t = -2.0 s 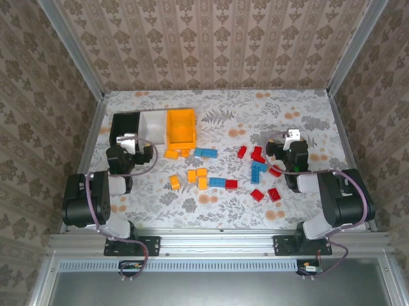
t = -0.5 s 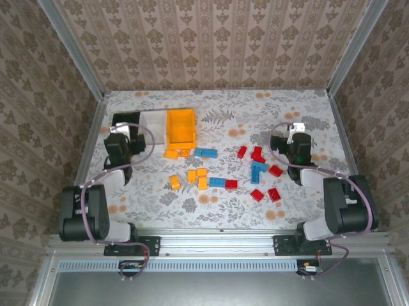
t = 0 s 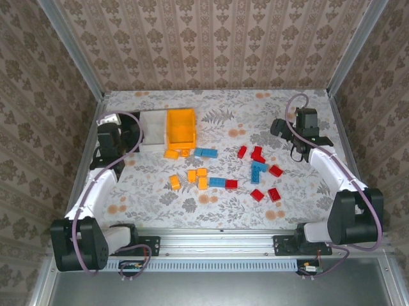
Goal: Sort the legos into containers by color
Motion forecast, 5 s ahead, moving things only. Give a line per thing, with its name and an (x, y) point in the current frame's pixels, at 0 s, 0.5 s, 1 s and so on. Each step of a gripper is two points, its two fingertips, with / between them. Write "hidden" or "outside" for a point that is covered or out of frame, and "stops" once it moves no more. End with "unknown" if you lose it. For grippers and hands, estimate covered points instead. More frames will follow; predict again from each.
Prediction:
black bin: (125, 131) (125, 131) (125, 131) (125, 131) (128, 130) (137, 129) (146, 128) (169, 123) stops
white bin: (153, 130) (153, 130) (153, 130) (153, 130) (157, 130) (165, 129) (174, 128) (197, 124) stops
orange bin: (181, 129) (181, 129) (181, 129) (181, 129) (184, 129) (193, 128) (202, 128) (225, 125) stops
small blue brick: (198, 152) (198, 152) (198, 152) (198, 152) (201, 152) (209, 152) (216, 152) stops
blue brick: (210, 153) (210, 153) (210, 153) (210, 153) (212, 154) (218, 157) (224, 159) stops
red brick: (275, 171) (275, 171) (275, 171) (275, 171) (275, 171) (275, 171) (275, 171) (275, 171) (276, 171) (276, 172) (268, 161)
robot's left gripper: (113, 135)/(135, 127) (153, 147)/(173, 143) (160, 157)/(179, 154) (160, 150)/(180, 147) (163, 132)/(182, 130) (164, 127)/(182, 126) (187, 122)/(204, 122) (212, 120)/(227, 120) (202, 125)/(219, 125) (175, 129)/(193, 127) (159, 139)/(176, 135)
robot's right gripper: (277, 125)/(298, 133) (266, 156)/(285, 163) (269, 168)/(287, 175) (270, 161)/(288, 169) (268, 160)/(285, 168) (267, 159)/(284, 167) (268, 163)/(284, 170) (268, 165)/(283, 172) (270, 165)/(282, 171) (272, 167)/(283, 173) (272, 164)/(282, 169)

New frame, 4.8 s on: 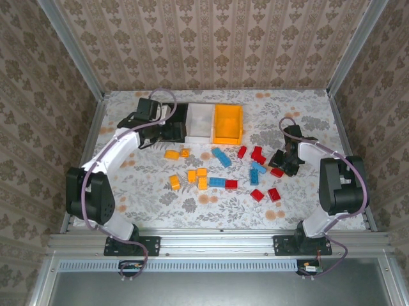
red brick: (277, 172) (256, 143) (237, 125) (228, 127) (231, 132) stops
robot's left gripper: (165, 135)/(183, 133) (151, 147)/(166, 139) (145, 152)/(159, 142) (146, 153)/(160, 143) (146, 155)/(160, 144) (151, 155)/(166, 146) (169, 159)/(184, 155) (171, 161)/(186, 158) stops
robot's right gripper: (273, 167)/(282, 172) (263, 142)/(273, 147) (230, 118)/(240, 122) (222, 120)/(232, 122) (221, 122)/(233, 125) (226, 120)/(240, 123) (254, 166)/(272, 167) (267, 183)/(284, 186) (266, 187)/(281, 191) (267, 189)/(277, 192) (268, 189)/(276, 191)

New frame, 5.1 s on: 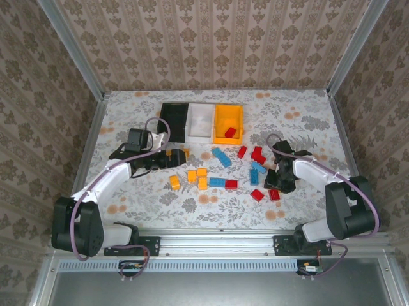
red brick: (273, 194) (263, 155) (232, 126) (231, 124) (231, 121) (230, 120) (230, 120) (230, 120) (230, 120) (230, 120) hidden
red brick: (257, 195) (257, 195) (257, 195) (257, 195) (257, 195) (257, 195) (257, 195) (256, 196) (256, 197) (244, 171) (227, 135)
robot's left gripper: (170, 162)/(186, 159) (170, 162)/(186, 159) (170, 163)/(186, 159) (170, 163)/(185, 160) (178, 165)/(194, 164) (195, 172)/(210, 175) (193, 173)/(210, 176) (193, 173)/(209, 176) (193, 173)/(209, 176) (184, 168)/(201, 169) (165, 166)/(183, 164)
robot's right gripper: (268, 188)/(276, 190) (257, 149)/(265, 151) (227, 120)/(235, 123) (230, 125)/(242, 128) (254, 173)/(269, 174) (250, 183)/(265, 185) (248, 192)/(262, 193) (248, 197)/(259, 197) (251, 197)/(259, 197) (244, 179)/(251, 179) (221, 134)/(228, 134)

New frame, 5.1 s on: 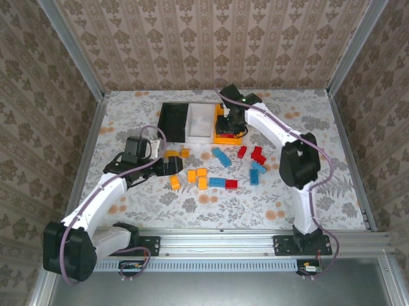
red brick: (225, 132) (222, 127) (222, 119) (222, 119) (222, 119) (222, 119) (222, 119) hidden hidden (222, 119) (222, 119)
blue brick: (254, 177) (254, 177) (254, 177) (254, 177) (254, 177) (254, 174) (241, 156) (211, 131) (199, 125) stops
robot's left gripper: (163, 167)/(181, 165) (160, 168)/(178, 165) (162, 169)/(180, 167) (176, 171)/(194, 171) (175, 170)/(194, 171) (175, 170)/(193, 171) (170, 168)/(188, 167) (158, 170)/(176, 167) (157, 173)/(175, 169) (158, 173)/(176, 169) (167, 176)/(185, 174)
robot's right gripper: (220, 132)/(227, 132) (216, 128)/(229, 128) (237, 152)/(251, 153) (248, 179)/(264, 180) (248, 180)/(260, 180) (251, 180)/(258, 180) (236, 147)/(243, 147) (202, 125)/(209, 126) (197, 124)/(208, 126) (219, 133)/(233, 134) (254, 166)/(269, 165)

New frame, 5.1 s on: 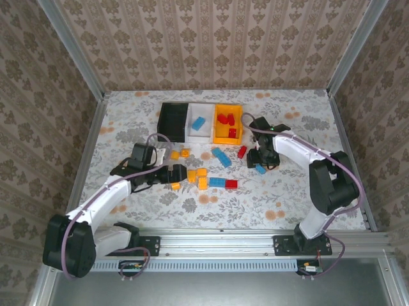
blue brick: (259, 167) (259, 168) (253, 165) (227, 142) (206, 129) (196, 129) stops
red brick: hidden hidden (267, 154) (267, 154) (267, 154) (267, 154) (267, 154) (267, 154) (266, 155) (264, 152) (253, 139)
robot's right gripper: (253, 166)/(268, 164) (253, 169)/(264, 168) (252, 167)/(257, 167) (223, 130)/(228, 132) (199, 125)/(204, 128) (196, 121)/(204, 126) (230, 130)/(247, 133) (258, 155)/(278, 155) (257, 155)/(276, 154) (260, 155)/(273, 154) (251, 140)/(264, 142)

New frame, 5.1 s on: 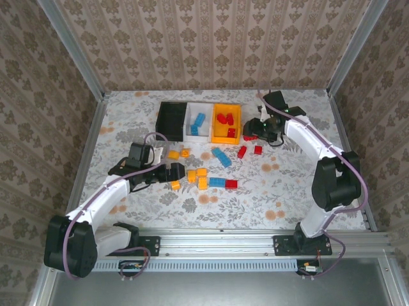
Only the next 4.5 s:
red brick: (251, 136) (238, 137) (226, 139) (227, 146) (235, 155) (232, 155) (233, 155) (235, 156) (234, 150) (226, 134)
robot's left gripper: (167, 175)/(184, 172) (167, 175)/(184, 172) (174, 178)/(190, 176) (176, 179)/(192, 178) (178, 177)/(195, 177) (176, 177)/(193, 176) (175, 176)/(193, 175) (175, 177)/(192, 176) (176, 177)/(193, 176) (180, 180)/(197, 180)
robot's right gripper: (245, 134)/(258, 138) (220, 125)/(230, 130) (218, 123)/(230, 130) (224, 125)/(238, 131) (225, 154)/(237, 154) (226, 151)/(238, 149) (227, 155)/(237, 153) (230, 156)/(238, 154) (233, 154)/(240, 152) (216, 127)/(228, 127)

